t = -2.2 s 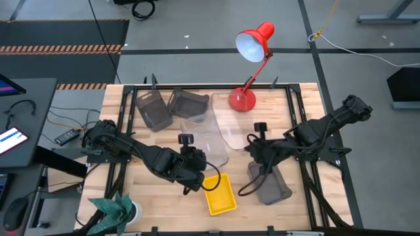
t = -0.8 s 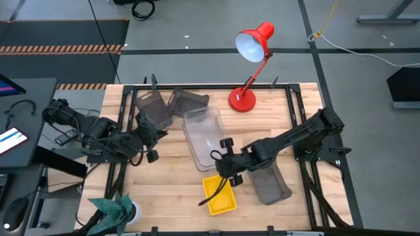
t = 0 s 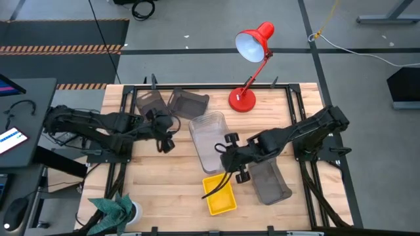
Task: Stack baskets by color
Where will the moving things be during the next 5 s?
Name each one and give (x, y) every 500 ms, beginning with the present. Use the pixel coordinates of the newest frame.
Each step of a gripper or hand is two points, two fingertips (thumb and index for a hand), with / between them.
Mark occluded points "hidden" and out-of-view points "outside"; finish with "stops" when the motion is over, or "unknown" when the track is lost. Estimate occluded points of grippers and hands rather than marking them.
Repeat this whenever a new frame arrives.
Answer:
dark gray translucent basket: (154, 111) (154, 111) (154, 111) (154, 111) (154, 111) (155, 111) (154, 108) (152, 102) (164, 86) (184, 92) (187, 98)
robot's left gripper: (173, 125)/(177, 131) (175, 124)/(178, 128) (172, 118)/(176, 124) (172, 111)/(176, 116) (162, 118)/(166, 122) (160, 122)/(164, 127) (162, 127)/(162, 128) (162, 116)/(162, 116) (187, 90)/(187, 90) (197, 97)/(197, 97) (199, 102)/(199, 102)
robot's right gripper: (226, 165)/(224, 158) (234, 159)/(232, 150) (240, 156)/(240, 148) (244, 158)/(243, 150) (245, 158)/(245, 149) (246, 161)/(246, 153) (247, 162)/(246, 153) (247, 161)/(246, 153) (247, 161)/(246, 153) (247, 164)/(246, 156) (248, 167)/(247, 158)

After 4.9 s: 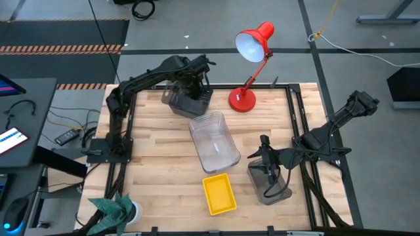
robot's left gripper: (199, 101)/(199, 101) (198, 105)/(199, 106) (191, 103)/(196, 107) (191, 103)/(195, 106) (189, 106)/(189, 106) (189, 106)/(190, 107) (186, 105)/(190, 109) (187, 109)/(187, 109) (187, 108)/(187, 108) (186, 113)/(186, 113) (187, 113)/(189, 116)

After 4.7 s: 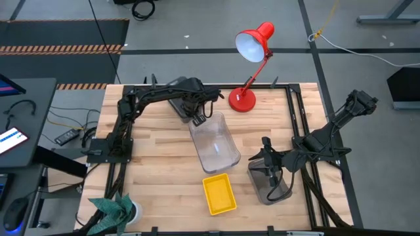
dark gray translucent basket: (269, 181) (269, 181) (269, 181) (269, 181) (269, 181) (269, 180) (266, 173) (262, 161) (259, 149) stops
robot's left gripper: (188, 114)/(188, 114) (185, 116)/(187, 119) (188, 107)/(189, 110) (210, 119)/(210, 122) (210, 126)/(210, 129) (205, 128)/(205, 131) (205, 137)/(205, 141) (212, 141)/(211, 146) (228, 148)/(228, 154) (247, 156)/(247, 162) (258, 156)/(258, 162)
robot's right gripper: (249, 169)/(248, 160) (249, 168)/(248, 160) (250, 167)/(250, 158) (258, 161)/(258, 153) (264, 160)/(262, 153) (264, 160)/(262, 156) (265, 152)/(265, 151) (264, 133)/(264, 132) (266, 130)/(267, 122) (269, 119)/(272, 111) (267, 122)/(269, 113)

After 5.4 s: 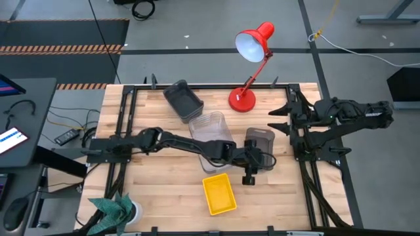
clear plastic basket: (214, 142) (212, 142) (209, 141) (207, 140) (190, 136) stops
clear plastic basket: (214, 144) (212, 143) (209, 142) (207, 142) (190, 138) stops
dark gray translucent basket: (259, 149) (259, 149) (259, 149) (259, 149) (259, 149) (259, 149) (259, 149) (258, 149) (249, 141) (233, 122) (209, 95)
robot's left gripper: (264, 162)/(263, 168) (258, 164)/(258, 169) (249, 155)/(248, 160) (238, 154)/(238, 159) (213, 153)/(213, 158) (245, 156)/(245, 161) (260, 161)/(259, 171) (254, 165)/(254, 173) (248, 164)/(248, 164) (228, 146)/(228, 146) (208, 119)/(208, 119)
robot's right gripper: (267, 124)/(268, 114) (268, 126)/(268, 116) (266, 127)/(267, 117) (264, 131)/(264, 121) (262, 134)/(262, 124) (262, 135)/(262, 125) (262, 135)/(262, 125) (262, 135)/(262, 124) (263, 134)/(263, 124) (269, 131)/(268, 120) (265, 139)/(264, 129)

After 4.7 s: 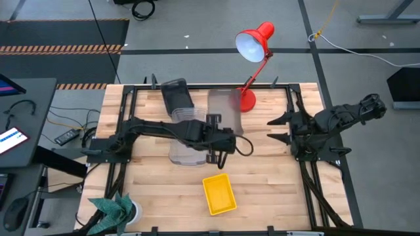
dark gray translucent basket: (224, 112) (198, 84) (183, 86) (174, 89) (175, 92) stops
human hand: outside outside outside outside outside outside outside (140, 228)/(133, 221) (140, 223)/(134, 214) (140, 223)/(134, 214) (146, 220)/(139, 212)
robot's left gripper: (222, 136)/(222, 136) (200, 108)/(200, 108) (181, 99)/(181, 99) (179, 104)/(179, 104) (178, 108)/(179, 111) (175, 99)/(176, 103) (170, 77)/(172, 80) (168, 64)/(172, 69) (171, 69)/(173, 74) (167, 71)/(169, 76) (167, 72)/(169, 76)
robot's right gripper: (267, 134)/(266, 123) (265, 141)/(264, 130) stops

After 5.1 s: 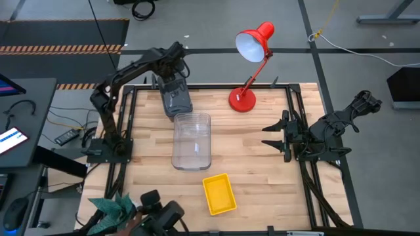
dark gray translucent basket: (175, 94) (176, 95) (176, 97) (177, 99) (177, 99) (177, 100) (178, 101) (179, 104) stops
human hand: (147, 220)/(140, 212) (145, 221)/(138, 213) (144, 223)/(136, 215) (142, 224)/(134, 217) (144, 224)/(137, 217) (145, 224)/(139, 218) (146, 225)/(139, 219) (147, 225)/(139, 218) (158, 229)/(150, 224) outside outside
robot's left gripper: (168, 73)/(169, 77) (166, 79)/(166, 79) (168, 81)/(168, 81) (168, 83)/(169, 85) (167, 78)/(169, 82) (171, 86)/(171, 87) (171, 89)/(171, 89) (172, 86)/(174, 90) (172, 76)/(174, 83) (193, 93)/(193, 97) (207, 112)/(206, 114)

